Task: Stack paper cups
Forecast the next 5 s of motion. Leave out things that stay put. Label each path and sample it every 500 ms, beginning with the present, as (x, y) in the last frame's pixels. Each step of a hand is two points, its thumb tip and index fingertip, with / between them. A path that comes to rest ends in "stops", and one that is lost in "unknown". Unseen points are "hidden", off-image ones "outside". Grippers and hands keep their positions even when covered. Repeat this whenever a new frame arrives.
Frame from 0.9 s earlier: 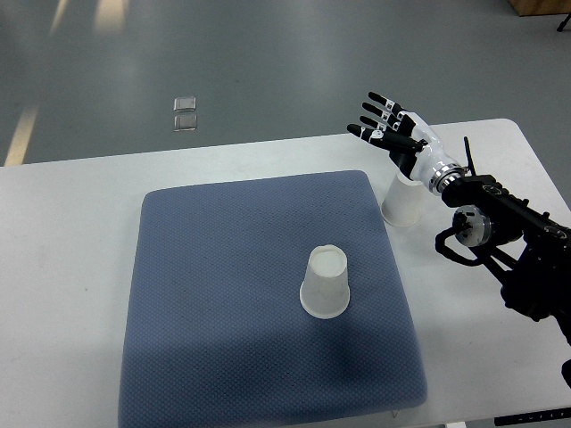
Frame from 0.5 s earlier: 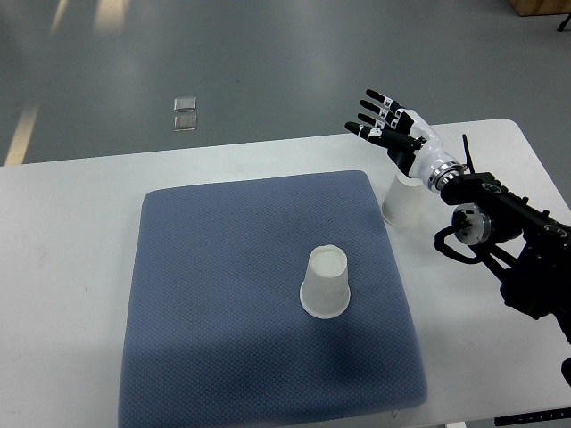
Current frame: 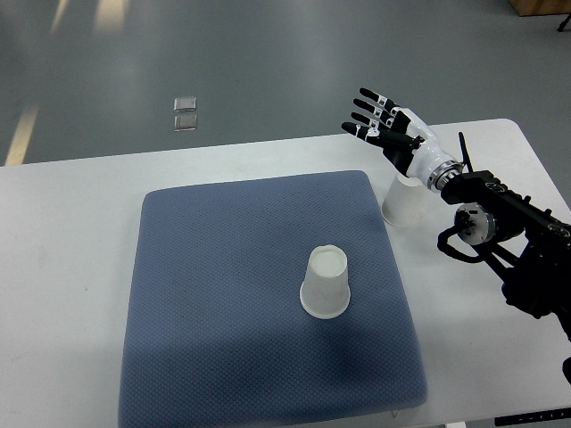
white paper cup: (403, 197) (403, 197) (403, 197) (403, 197) (403, 197) (403, 197) (403, 197) (403, 197) (403, 197) (402, 186) (351, 134)
white and black robot hand: (367, 139)/(343, 126) (370, 133)/(347, 119) (375, 132)/(349, 117) (385, 132)/(373, 98) (405, 158)/(395, 107) (412, 187)/(389, 142) (415, 196)/(389, 156) (421, 198)/(395, 160) (417, 199)/(393, 166) (411, 185)/(393, 158) (365, 130)/(340, 100)

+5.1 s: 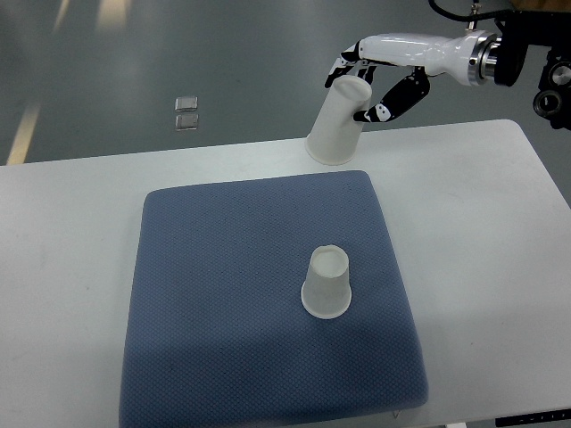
white paper cup: (338, 121) (320, 180) (351, 207) (329, 228) (311, 230) (321, 236) (326, 241) (328, 245) (326, 254) (326, 277) (326, 277)
white and black robot hand: (354, 117)/(327, 86) (339, 169)/(300, 145) (369, 197)/(328, 172) (349, 219)/(307, 195) (329, 221)/(288, 197) (338, 227)/(297, 205) (343, 233)/(302, 212) (347, 238)/(303, 217) (352, 241)/(299, 215) (355, 215)/(296, 160) (347, 120)/(332, 59)

